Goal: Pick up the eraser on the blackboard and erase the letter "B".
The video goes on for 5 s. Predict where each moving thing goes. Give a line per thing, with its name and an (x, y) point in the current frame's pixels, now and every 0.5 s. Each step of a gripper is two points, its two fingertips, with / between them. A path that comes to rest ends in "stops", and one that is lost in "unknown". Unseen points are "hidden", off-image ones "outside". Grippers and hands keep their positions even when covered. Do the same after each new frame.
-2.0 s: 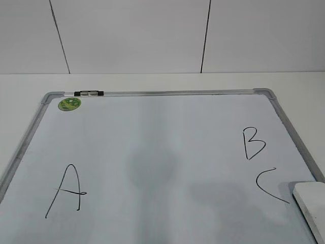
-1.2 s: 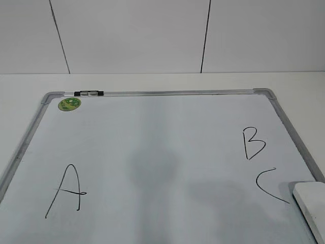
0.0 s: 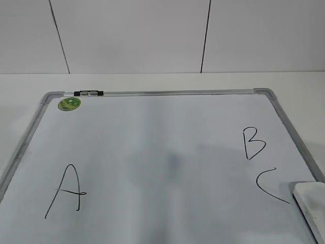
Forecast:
robot's left gripper: outside outside (18, 122)/(30, 122) (34, 133)/(45, 133) (38, 143)/(49, 143) (44, 143)/(45, 143) stops
robot's right gripper: outside outside outside outside outside outside outside outside (320, 214)/outside (308, 216)/outside (309, 223)/outside

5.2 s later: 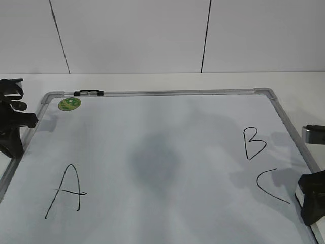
white board eraser: (323, 215) (324, 216) (321, 199) (307, 152) (282, 137) (257, 141) (232, 145) (236, 142) (267, 133) (273, 131) (244, 136)
robot's right gripper: (311, 223)/outside (315, 224)/outside (318, 222)/outside (289, 147)/(319, 148) (266, 128)/(292, 130) (261, 135)/(286, 136) (230, 141)/(254, 138) (202, 145)/(225, 141) (245, 131)/(270, 129) (255, 129)/(279, 128) (199, 141)/(221, 139)

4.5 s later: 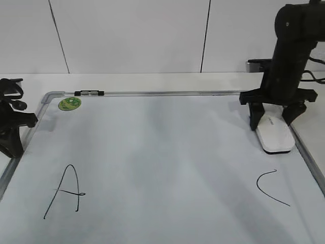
white board eraser: (273, 131) (243, 136) (242, 136) (270, 133) (287, 137) (293, 142) (292, 145) (291, 148) stops
robot's right gripper: (253, 129)/(278, 128) (198, 141)/(221, 139) (239, 130)/(263, 130) (250, 124)/(274, 125) (270, 135)/(296, 134) (280, 140)/(306, 139) (274, 148)/(300, 148) (274, 146)/(300, 147) (273, 146)/(300, 146) (268, 123)/(298, 123) (275, 86)/(305, 88)

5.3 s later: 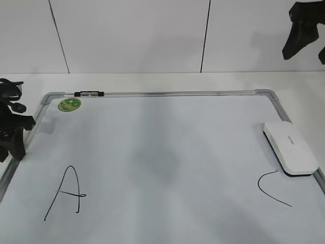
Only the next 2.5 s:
robot's left gripper: (35, 146)/(49, 146) (24, 112)/(36, 112) outside outside outside outside
robot's right gripper: (285, 58)/(317, 61) (317, 43)/outside outside outside stops

